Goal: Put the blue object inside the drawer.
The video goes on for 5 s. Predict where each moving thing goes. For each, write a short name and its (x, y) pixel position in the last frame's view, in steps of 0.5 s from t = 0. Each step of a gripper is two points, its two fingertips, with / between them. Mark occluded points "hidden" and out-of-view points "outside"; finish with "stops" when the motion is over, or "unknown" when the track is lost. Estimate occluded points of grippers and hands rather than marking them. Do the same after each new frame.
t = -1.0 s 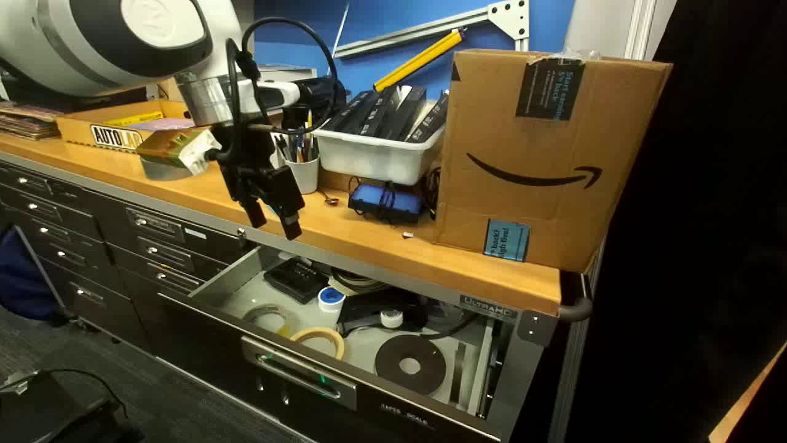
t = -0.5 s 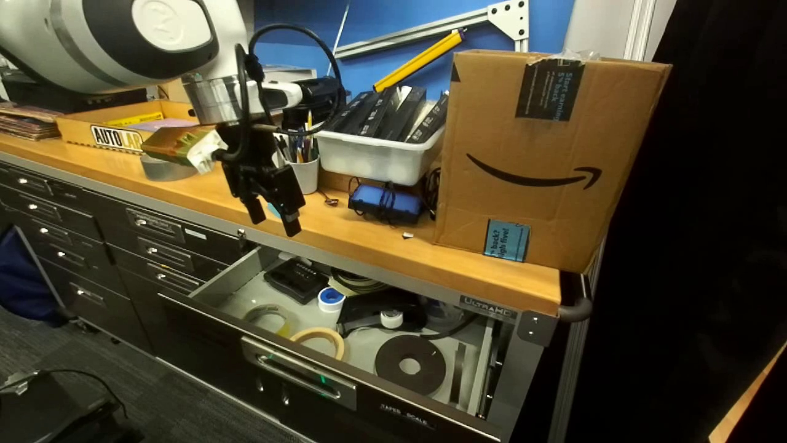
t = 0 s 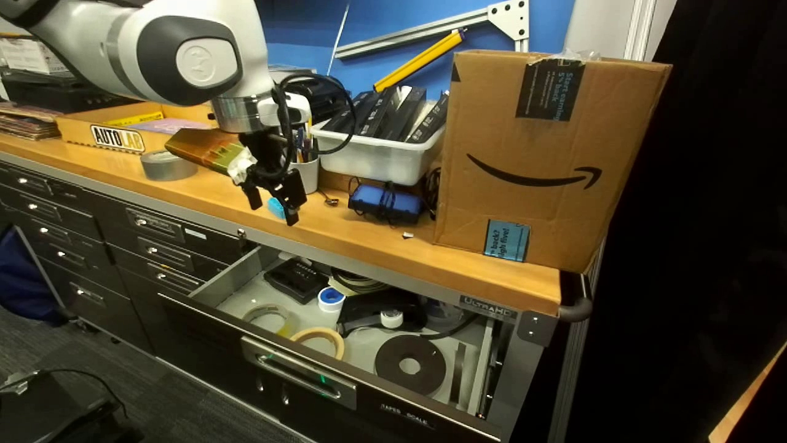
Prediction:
blue toy brick: (280, 209) (280, 209) (280, 209) (281, 211) (290, 238) (308, 301) (314, 319) (311, 327) (312, 324) (316, 317) hidden
black drawer with metal handle: (337, 343) (337, 343) (337, 343) (337, 343) (337, 343) (337, 343) (334, 346) (329, 353) (331, 349) (342, 334) (360, 307)
gripper: (293, 222)/(259, 209) (286, 224)/(253, 210) (290, 214)/(263, 204) (286, 212)/(268, 204) (290, 236)/(273, 231) (292, 300)/(274, 285) (286, 343)/(261, 321) (278, 360)/(248, 331) (247, 418)/(209, 383) (276, 380)/(251, 346) (309, 324)/(294, 294)

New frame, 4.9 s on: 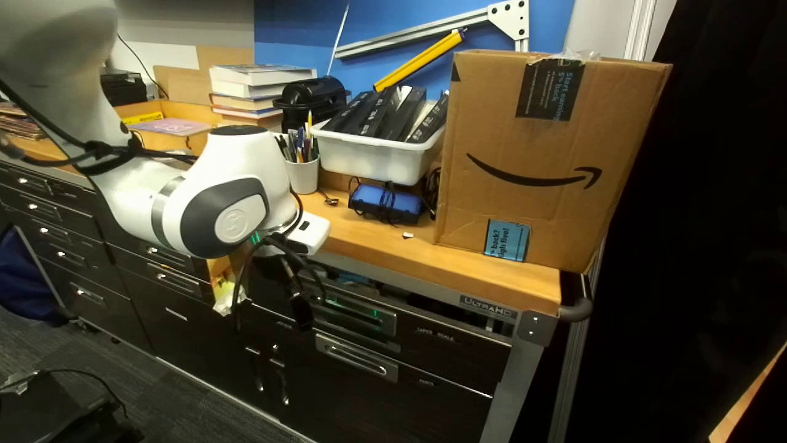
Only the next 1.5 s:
gripper: (304, 329)/(289, 299) (319, 314)/(307, 285) (328, 305)/(314, 282) (337, 277)/(304, 263)

